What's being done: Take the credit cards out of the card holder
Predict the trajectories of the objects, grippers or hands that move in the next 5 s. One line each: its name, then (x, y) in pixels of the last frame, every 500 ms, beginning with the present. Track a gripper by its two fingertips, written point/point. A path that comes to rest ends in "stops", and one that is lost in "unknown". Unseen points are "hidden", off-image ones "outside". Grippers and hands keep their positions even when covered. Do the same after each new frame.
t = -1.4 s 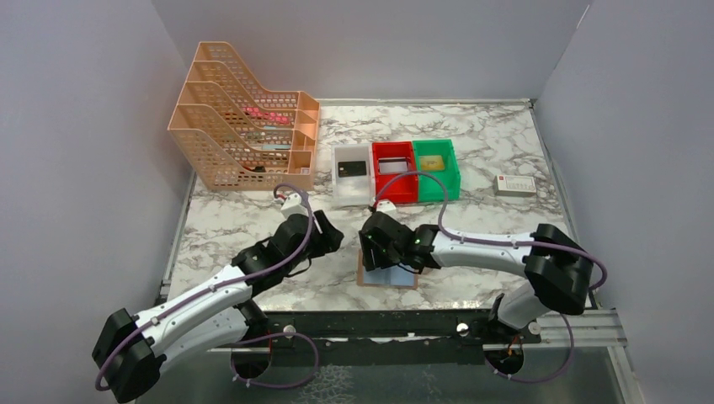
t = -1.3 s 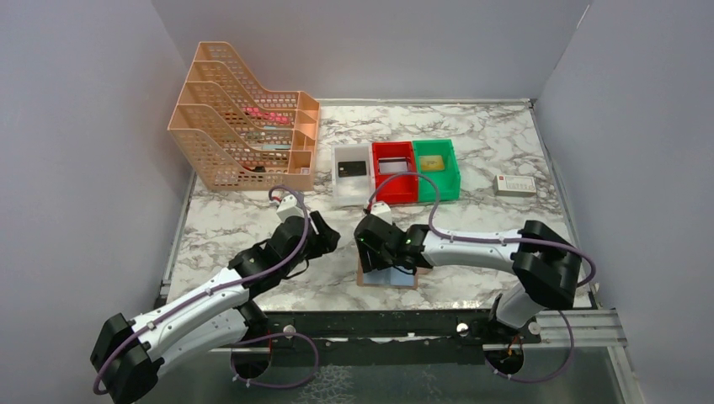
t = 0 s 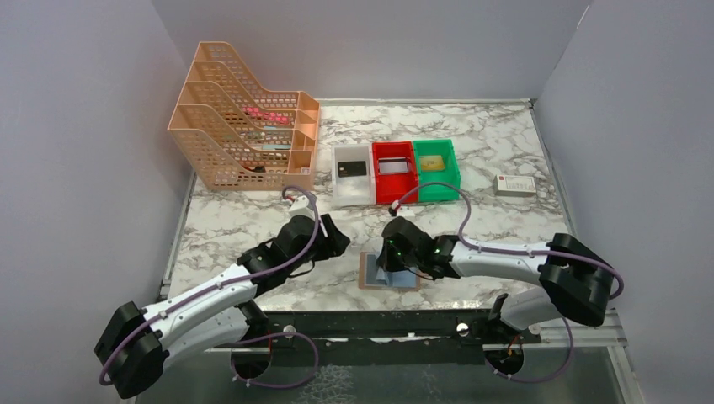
brown card holder with blue sleeves: (389, 271) (381, 271) (372, 271) (369, 271) (370, 270) (370, 270) (370, 270) (371, 271) (373, 276) stops
robot's left gripper: (332, 242)/(348, 239) (364, 250)/(377, 250) (358, 245)/(369, 244) (364, 259)/(372, 259) (379, 261)/(387, 262) (382, 258)/(390, 259) (331, 235)/(346, 233) (335, 259)/(350, 257) (353, 262)/(366, 261) (351, 255)/(364, 254) (342, 249)/(355, 248)
robot's right gripper: (379, 262)/(379, 262) (381, 262)/(381, 262) (369, 261)/(369, 261) (376, 256)/(379, 257) (395, 246)/(404, 249) (394, 247)/(400, 248) (371, 263)/(381, 261) (364, 275)/(373, 272) (364, 281)/(371, 281) (372, 270)/(380, 272) (362, 261)/(370, 261)

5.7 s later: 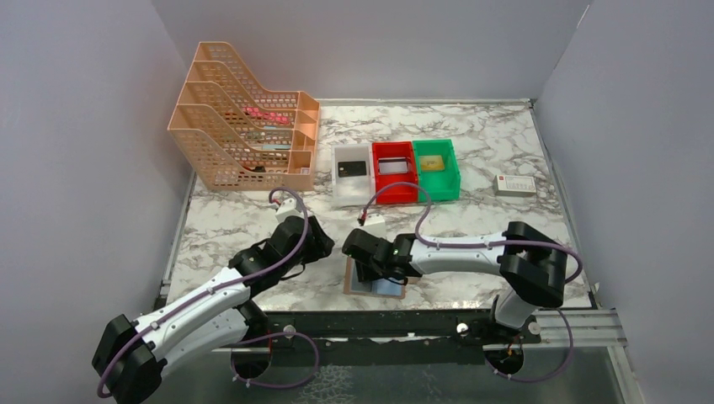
robot's left gripper: (318, 245)/(332, 241) (316, 246)/(331, 242) (327, 246)/(342, 243) (353, 251)/(367, 251) (366, 264)/(378, 263) (383, 259)/(395, 258) (377, 258)/(391, 257) (367, 260)/(382, 259) (370, 265)/(384, 264) (373, 268)/(383, 267) (377, 269)/(379, 269)
robot's right gripper: (360, 273)/(373, 270) (364, 271)/(365, 271) (367, 270)/(368, 270) (369, 267)/(369, 267) (370, 268)/(371, 268) (391, 263)/(399, 264) (404, 256)/(411, 257) (390, 266)/(395, 266) (392, 271)/(398, 272) stops

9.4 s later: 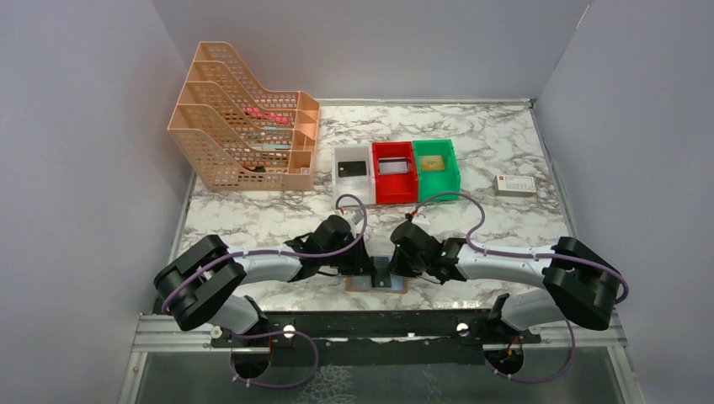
black credit card: (382, 272) (379, 271) (375, 269) (368, 264) (364, 261) (360, 249) (356, 238) (364, 235) (365, 235) (366, 237) (369, 231)
robot's left gripper: (374, 271)/(376, 270) (373, 270)/(373, 270) (368, 266)/(368, 266) (363, 261)/(363, 261) (360, 259)/(360, 259) (352, 244)/(352, 244) (350, 236)/(350, 236) (357, 234)/(357, 234) (358, 233)/(358, 233) (356, 237)/(358, 237) (321, 216)/(345, 216)
robot's right gripper: (389, 269)/(390, 269) (388, 268)/(390, 268) (389, 268)/(390, 268) (389, 260)/(393, 260) (378, 267)/(381, 267) (374, 258)/(388, 258) (377, 236)/(392, 237) (371, 239)/(375, 239) (369, 239)/(370, 239) (371, 241)/(371, 241) (374, 221)/(374, 221)

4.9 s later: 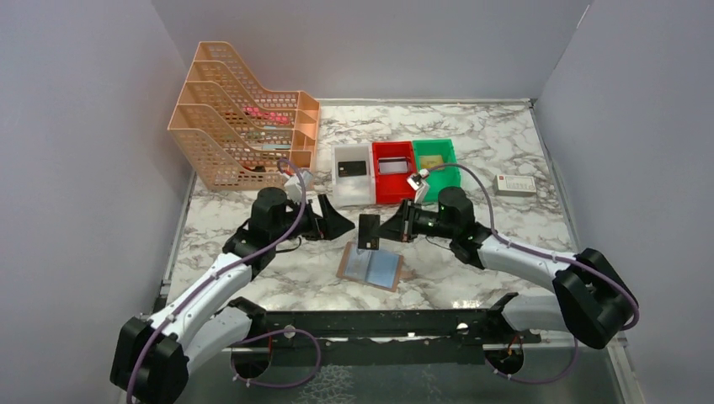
black credit card: (369, 231) hidden hidden hidden hidden hidden hidden (351, 169) stops
robot's left gripper: (334, 223)/(353, 223) (280, 211)/(312, 208) (267, 213)/(301, 210) (266, 213)/(300, 211) (266, 212)/(300, 211) (266, 212)/(300, 211) (266, 212)/(300, 211) (267, 213)/(301, 212) (288, 217)/(319, 219) (318, 230)/(341, 232) (327, 235)/(348, 238)
robot's right gripper: (373, 232)/(373, 232) (374, 180)/(374, 180) (352, 170)/(352, 170) (351, 161)/(351, 161) (353, 165)/(353, 165) (355, 165)/(355, 165) (353, 173)/(355, 167) (352, 165)/(360, 157) (367, 247)/(375, 246) (365, 256)/(372, 257) (360, 263)/(368, 263)

